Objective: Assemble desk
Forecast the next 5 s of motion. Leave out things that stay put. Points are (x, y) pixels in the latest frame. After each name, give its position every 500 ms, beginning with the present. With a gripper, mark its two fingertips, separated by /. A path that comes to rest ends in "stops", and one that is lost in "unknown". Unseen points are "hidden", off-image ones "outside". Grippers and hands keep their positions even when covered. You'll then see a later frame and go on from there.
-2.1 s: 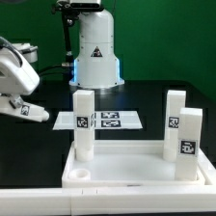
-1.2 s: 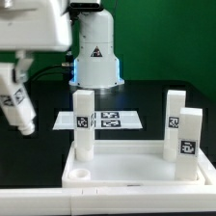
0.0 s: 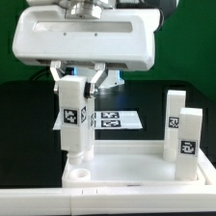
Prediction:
white desk leg: (73, 118) (78, 128) (76, 133) (80, 136) (77, 140) (78, 141) (78, 143) (77, 143) (76, 143) (71, 142) (79, 142)
white desk top with three legs: (134, 155) (134, 155) (134, 155) (132, 154) (131, 155) (130, 154) (129, 154) (129, 154) (129, 154) (129, 154) (128, 152)
gripper: (65, 94)/(85, 95) (71, 106)/(90, 108) (69, 109)/(88, 111) (73, 112)/(92, 114) (70, 116)/(89, 119) (71, 118)/(91, 120) (48, 108)/(92, 113) (55, 113)/(97, 117) (55, 115)/(92, 120) (66, 116)/(81, 120) (84, 118)/(86, 123)

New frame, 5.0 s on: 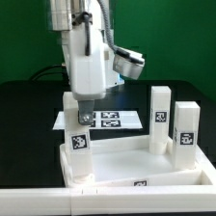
gripper: (84, 118)/(86, 123) (76, 116)/(92, 125) (64, 117)/(100, 124) (55, 114)/(95, 116) (65, 115)/(85, 117) (71, 113)/(79, 118) (69, 114)/(70, 118) (66, 117)/(99, 122) (58, 122)/(104, 122) (70, 122)/(91, 123) (79, 121)/(89, 125)

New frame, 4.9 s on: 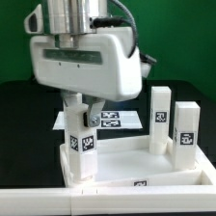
gripper: (75, 121)/(88, 124) (83, 121)/(82, 126) (72, 120)/(97, 127) (59, 119)/(104, 120) (68, 119)/(94, 120) (77, 118)/(87, 122) (78, 118)/(78, 123) (88, 120)/(75, 124) (85, 117)/(90, 127) (66, 119)/(98, 125) (75, 120)/(86, 124)

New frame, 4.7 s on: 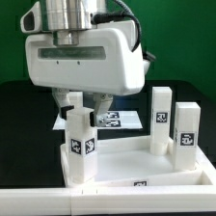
white desk top with three legs: (129, 153) (129, 153) (129, 153) (129, 153) (129, 153) (129, 153) (130, 153) (131, 154) (132, 155) stops
gripper: (69, 119)/(95, 125) (77, 120)/(81, 124) (83, 120)/(74, 125) (83, 120)/(88, 128) (68, 121)/(96, 127) (65, 123)/(92, 126) (72, 122)/(78, 126) (76, 122)/(69, 127) (84, 123)/(67, 128) (84, 120)/(81, 131) (66, 121)/(93, 128)

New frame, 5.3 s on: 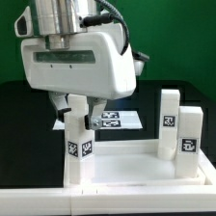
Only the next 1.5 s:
gripper: (65, 121)/(92, 128) (77, 121)/(77, 127) (82, 121)/(74, 127) (87, 119)/(68, 129)

